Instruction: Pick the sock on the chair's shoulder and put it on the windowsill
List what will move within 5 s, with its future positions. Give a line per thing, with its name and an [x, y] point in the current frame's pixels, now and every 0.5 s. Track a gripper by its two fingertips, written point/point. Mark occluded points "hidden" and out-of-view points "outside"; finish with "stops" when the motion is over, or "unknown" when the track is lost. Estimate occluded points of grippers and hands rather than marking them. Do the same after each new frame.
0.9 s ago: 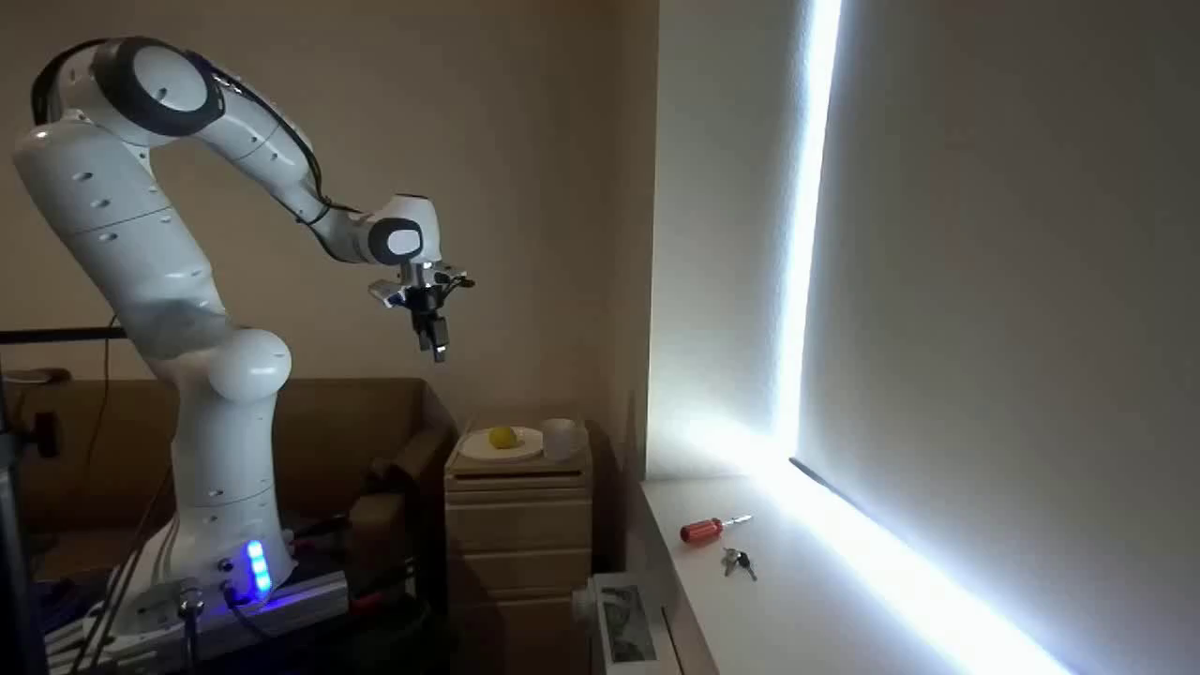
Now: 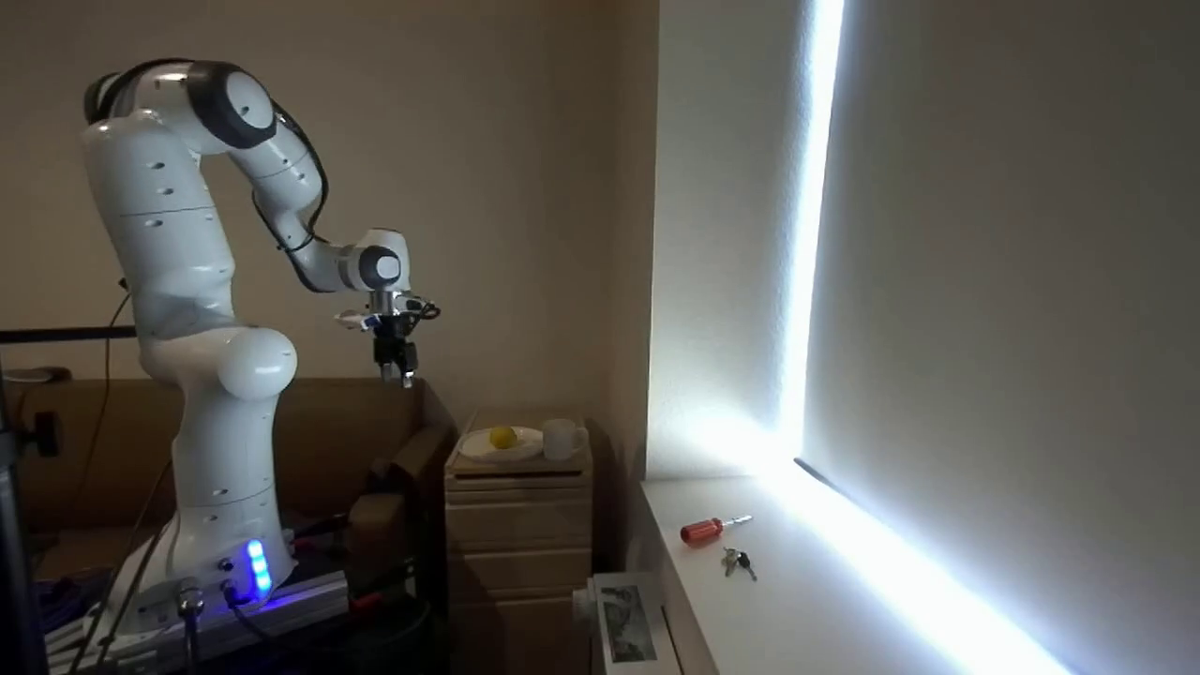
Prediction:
black sock: [388, 478] [388, 478] [388, 478] [388, 478] [388, 478] [388, 478] [388, 478] [390, 475] [420, 465] [423, 465] [494, 459]
gripper: [408, 387]/[388, 382] [394, 412]/[380, 417] [391, 426]/[379, 429] [384, 450]/[380, 443] [388, 470]/[391, 460] [388, 473]/[390, 466] [386, 476]/[386, 475] [387, 467]/[387, 467] [411, 451]/[411, 451] [409, 449]/[410, 448] [493, 439]/[494, 438]

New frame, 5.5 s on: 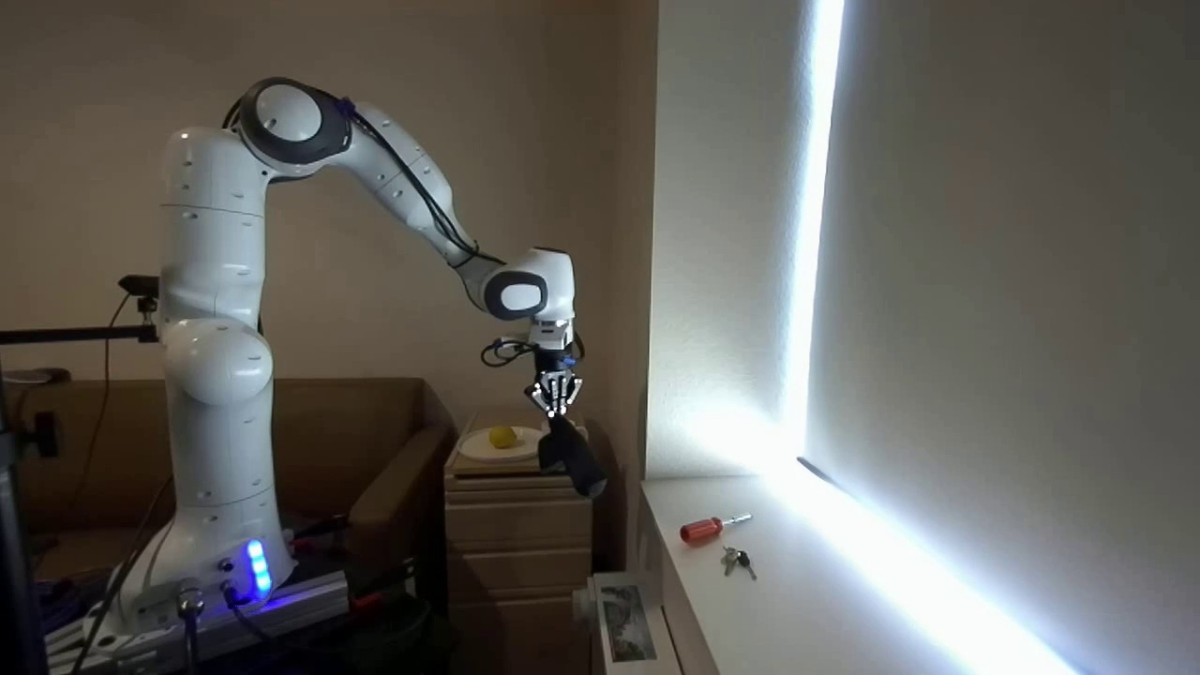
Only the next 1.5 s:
black sock: [570, 454] [632, 463] [672, 474] [699, 484]
gripper: [556, 427]/[558, 426] [612, 431]/[614, 430] [681, 451]/[683, 451] [695, 463]/[699, 463]

